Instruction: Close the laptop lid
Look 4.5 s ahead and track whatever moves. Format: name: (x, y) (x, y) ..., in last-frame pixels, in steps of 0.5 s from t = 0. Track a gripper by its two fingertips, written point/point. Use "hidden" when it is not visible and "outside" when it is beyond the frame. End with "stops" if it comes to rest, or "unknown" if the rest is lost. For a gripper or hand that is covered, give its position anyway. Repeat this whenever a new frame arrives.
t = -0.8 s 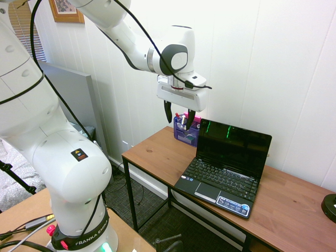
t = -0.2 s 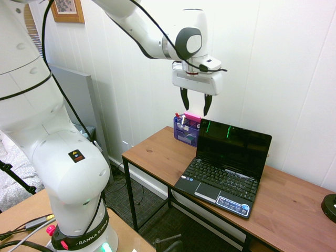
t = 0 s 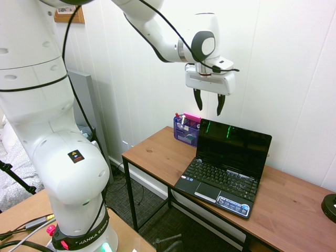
black laptop: (226, 167) (226, 167) (226, 167) (226, 167) (226, 167) (225, 171) (223, 176) (221, 180) (220, 184) (218, 187)
gripper: (217, 113)/(201, 108) (242, 119)/(226, 113) (241, 124)/(226, 118) (236, 125)/(227, 121) (233, 128)/(230, 127) (229, 135)/(229, 135) (224, 146)/(224, 146) (220, 153)/(220, 153) (212, 165)/(212, 165) (204, 175)/(204, 175)

